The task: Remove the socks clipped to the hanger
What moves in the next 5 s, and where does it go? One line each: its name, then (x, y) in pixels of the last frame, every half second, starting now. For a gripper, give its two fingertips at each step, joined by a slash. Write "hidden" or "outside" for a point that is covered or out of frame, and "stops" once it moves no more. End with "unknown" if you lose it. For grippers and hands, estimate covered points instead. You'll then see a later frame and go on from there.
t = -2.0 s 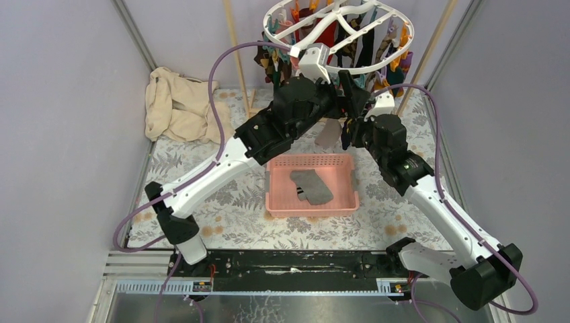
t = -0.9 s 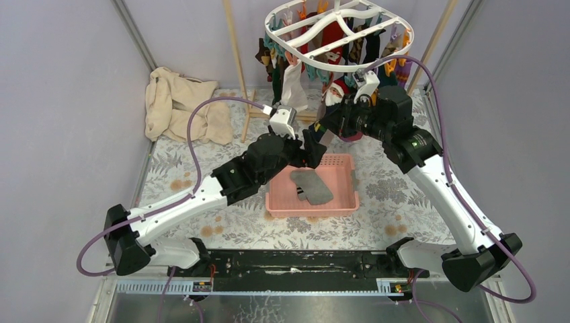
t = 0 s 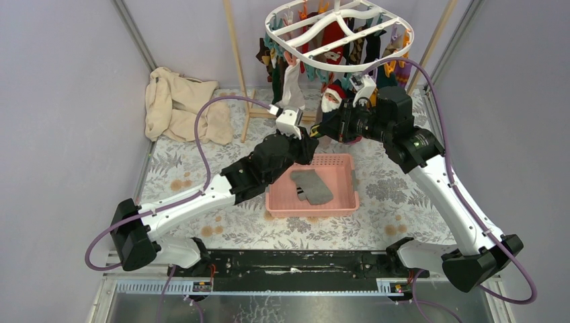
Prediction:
dark teal sock: (387, 82) hidden hidden hidden hidden hidden hidden hidden (380, 100) (380, 100) hidden
robot's left gripper: (315, 140)/(318, 141) (315, 141)/(315, 141) (314, 137)/(315, 137) (307, 130)/(309, 131) (291, 122)/(295, 123) (286, 118)/(290, 118) (280, 120)/(300, 122) (279, 126)/(305, 129) (280, 131)/(305, 133) (281, 134)/(306, 137) (292, 143)/(314, 148)
robot's right gripper: (319, 128)/(320, 128) (319, 130)/(330, 127) (337, 112)/(353, 108) (333, 91)/(347, 87) (333, 84)/(350, 80) (336, 82)/(352, 78) (333, 99)/(351, 95) (335, 122)/(353, 118) (325, 120)/(341, 116) (332, 118)/(332, 118) (327, 113)/(327, 113)

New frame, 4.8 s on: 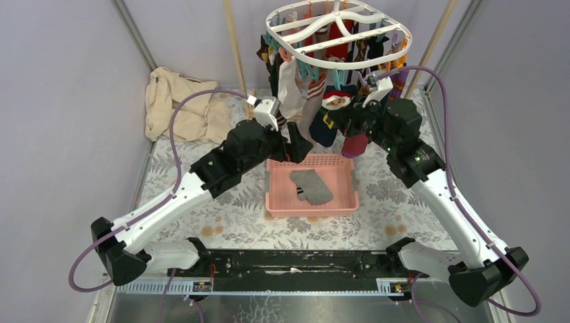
navy Santa sock: (330, 116) (322, 120) (321, 124) (321, 120) (317, 119) (312, 119) (312, 119) (311, 119) (310, 121) (308, 122) (308, 128)
maroon sock with orange cuff: (357, 127) (355, 116) (351, 123) (350, 117) (348, 116) (347, 116) (351, 118) (349, 117) (353, 116) (353, 114) (358, 113)
robot's left gripper: (289, 140)/(312, 144) (297, 143)/(318, 148) (311, 144)/(312, 144) (313, 135)/(313, 135) (302, 129)/(302, 129) (300, 131)/(300, 131) (298, 131)/(298, 131) (298, 132)/(298, 132) (295, 135)/(295, 135) stops
robot's right gripper: (330, 113)/(330, 113) (319, 120)/(319, 120) (315, 130)/(315, 130) (314, 134)/(326, 131) (330, 115)/(347, 109) (326, 92)/(342, 87) (324, 84)/(341, 79) (324, 77)/(335, 75) (327, 74)/(334, 73) (324, 75)/(340, 71) (334, 70)/(339, 69)

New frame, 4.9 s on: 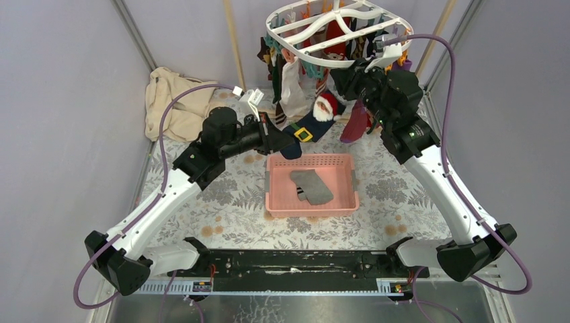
navy Santa sock: (313, 124) (282, 155) (292, 164) (304, 180) (306, 189) stops
taupe sock with striped cuff: (319, 107) (319, 113) (327, 114) (336, 114) stops
maroon sock with orange cuff: (358, 113) (358, 112) (369, 109) (374, 104) (377, 103) (377, 103) (375, 103) (375, 104) (374, 104) (375, 103) (377, 101)
robot's left gripper: (294, 139)/(294, 139) (299, 144)/(299, 144) (306, 154)/(306, 154) (304, 166)/(309, 167) (298, 167)/(315, 168) (294, 167)/(312, 169) (291, 167)/(309, 170) (291, 169)/(309, 172) (297, 171)/(315, 174) (299, 173)/(318, 177) (302, 175)/(320, 179)
robot's right gripper: (334, 70)/(339, 69) (326, 72)/(348, 70) (343, 95)/(366, 93) (373, 103)/(397, 108) (399, 98)/(421, 109) (408, 96)/(426, 109) (398, 85)/(415, 96) (390, 90)/(392, 92) (391, 97)/(393, 98) (379, 104)/(392, 109) (377, 100)/(389, 106)

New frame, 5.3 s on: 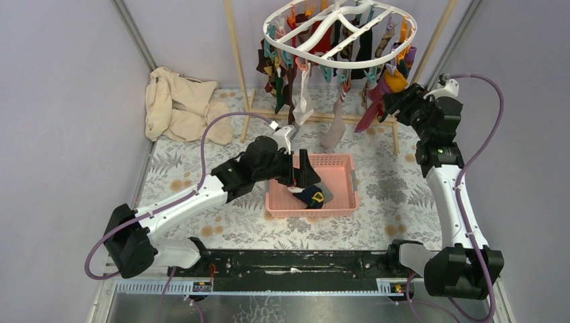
dark teal sock: (397, 86) (399, 82) (404, 77) (405, 74) (405, 74) (405, 73) (405, 73) (405, 72) (402, 71) (396, 70) (392, 70)
taupe sock with striped cuff: (337, 115) (343, 114) (352, 111) (356, 110) (357, 110) (357, 110) (355, 110) (356, 110) (360, 109) (365, 106) (365, 106)
maroon sock with orange cuff: (379, 99) (381, 95) (382, 94) (383, 90) (386, 86) (386, 86) (384, 88) (385, 89) (387, 88) (391, 86) (394, 82)
robot's right gripper: (386, 95)/(398, 102) (399, 89)/(413, 98) (388, 84)/(398, 90) (376, 92)/(390, 99) (373, 90)/(381, 93) (387, 93)/(389, 94) (376, 98)/(391, 105) (367, 95)/(381, 101) (377, 98)/(377, 98) (378, 99)/(385, 102) (364, 116)/(384, 121)

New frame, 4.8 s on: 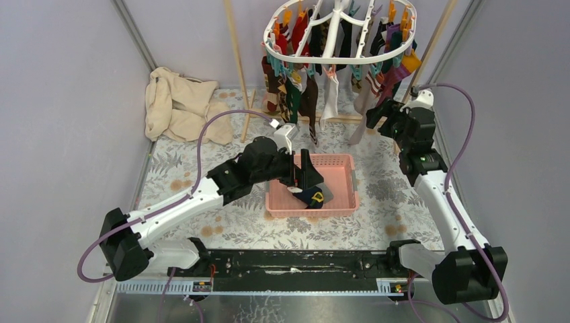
dark teal sock: (393, 70) (392, 70) (392, 70) (391, 70) (391, 70) (389, 72) (384, 85) (367, 98) (365, 101) (357, 109) (358, 111)
taupe sock with striped cuff: (365, 107) (365, 105) (366, 103) (366, 102) (362, 103) (340, 112) (297, 108) (287, 104) (291, 105) (290, 104) (296, 102)
maroon sock with orange cuff: (395, 82) (394, 82) (395, 82) (396, 82) (397, 80) (393, 83) (368, 105) (341, 116) (342, 113) (333, 119) (333, 116)
robot's right gripper: (368, 111)/(388, 118) (355, 117)/(374, 120) (354, 114)/(370, 118) (361, 115)/(362, 115) (359, 115)/(360, 116) (329, 127)/(330, 127) (284, 118)/(286, 118) (274, 129)/(286, 122) (303, 127)/(321, 119) (341, 131)/(364, 128) (350, 118)/(372, 120)

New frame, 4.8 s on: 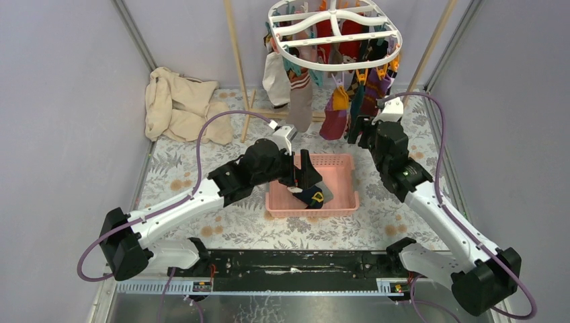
dark teal sock: (357, 111) (359, 111) (350, 115) (337, 119) (333, 120) (331, 127) (331, 126) (332, 124) (332, 121) (330, 120) (327, 118)
taupe sock with striped cuff: (299, 101) (290, 103) (290, 102) (291, 100) (282, 97) (277, 99) (277, 97) (283, 99) stops
maroon sock with orange cuff: (335, 115) (330, 119) (322, 120) (313, 120) (317, 113) (307, 118) (317, 113) stops
robot's left gripper: (302, 172)/(322, 178) (300, 170)/(320, 176) (306, 170)/(325, 177) (314, 160)/(331, 168) (315, 155)/(332, 164) (309, 162)/(326, 172) (314, 150)/(329, 161) (322, 153)/(322, 153) (317, 151)/(317, 151) (316, 152)/(316, 152) (314, 145)/(314, 145)
robot's right gripper: (352, 124)/(374, 125) (354, 114)/(358, 114) (353, 111)/(353, 111) (327, 138)/(327, 138) (321, 147)/(321, 147) (321, 147)/(321, 147) (320, 147)/(321, 147) (321, 149)/(321, 149) (322, 149)/(332, 148) (349, 123)/(367, 120) (343, 85)/(359, 83)

